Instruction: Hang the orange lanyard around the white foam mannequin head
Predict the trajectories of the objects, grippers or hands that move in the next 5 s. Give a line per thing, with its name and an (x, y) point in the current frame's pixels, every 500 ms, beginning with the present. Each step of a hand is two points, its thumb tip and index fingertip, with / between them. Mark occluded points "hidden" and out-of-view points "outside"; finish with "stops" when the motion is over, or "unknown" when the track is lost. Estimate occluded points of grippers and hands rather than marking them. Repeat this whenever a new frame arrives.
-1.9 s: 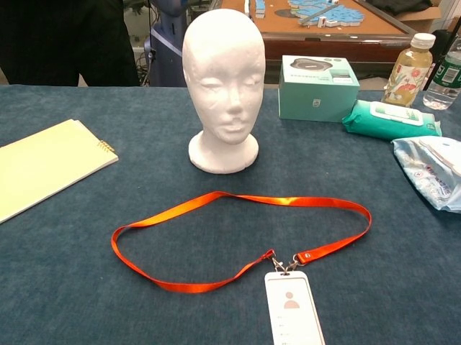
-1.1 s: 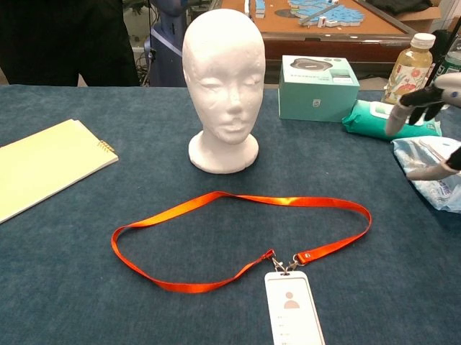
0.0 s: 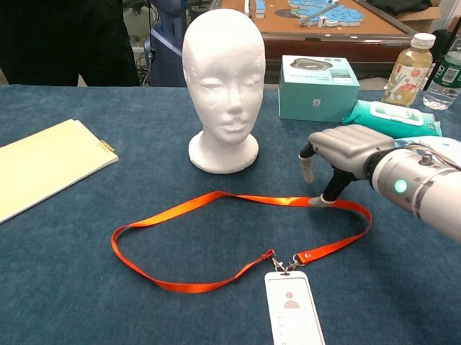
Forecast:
left robot hand: outside outside outside outside outside outside (0, 201)/(23, 145) (43, 206)/(75, 153) (83, 212)/(115, 162) (116, 218)/(145, 171) (134, 224)/(160, 179)
right robot hand: (310, 202)/(309, 180) (305, 204)/(305, 186) (303, 206)/(304, 193) (302, 206)/(305, 198) (304, 204)/(309, 200) (302, 193)/(307, 189) (300, 186)/(306, 182) stops

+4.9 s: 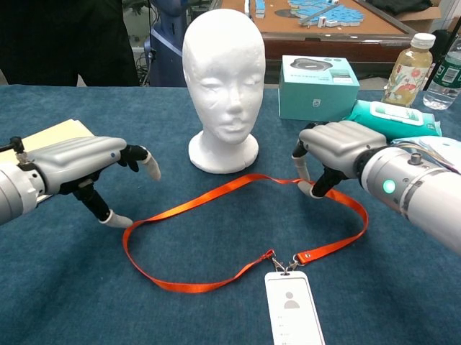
orange lanyard with white badge: (247, 257) (247, 257) (247, 257) (248, 257) (248, 257) (248, 256) (248, 255) (245, 253) (230, 228) (207, 186) (214, 128)
left robot hand: (130, 224)/(157, 178) (147, 224)/(168, 182) (141, 227)/(159, 191) (141, 224)/(149, 201) (141, 218)/(143, 204) (142, 214)/(140, 205) (141, 209)/(138, 204) (135, 193)/(132, 188) (119, 132)/(115, 125) (98, 42)/(92, 33) (121, 2)/(117, 2)
right robot hand: (300, 183)/(306, 179) (302, 184)/(307, 180) (301, 186)/(307, 181) (299, 186)/(305, 182) (299, 187)/(305, 183) (299, 188)/(305, 183) (299, 187)/(305, 183) (300, 179)/(306, 175) (296, 136)/(302, 131) (289, 69)/(296, 64) (302, 4)/(306, 4)

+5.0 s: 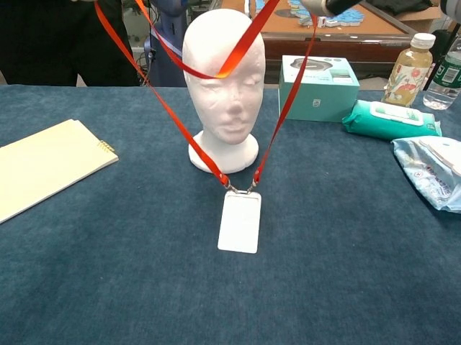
orange lanyard with white badge: (215, 124) (226, 108) (235, 91) (234, 89) (233, 93) (234, 98) (228, 119) (217, 150) (215, 156) stops
left robot hand: (122, 0)/(119, 0) outside outside outside (148, 2)/(147, 0) (148, 13)/(150, 9) (133, 23)/(138, 10) (108, 28)/(113, 2) (29, 59)/(38, 2) outside outside
right robot hand: (303, 0)/(307, 0) outside outside outside (320, 0)/(317, 0) (320, 0)/(316, 0) (322, 10)/(315, 0) (324, 26)/(314, 0) (396, 46)/(385, 0) outside outside

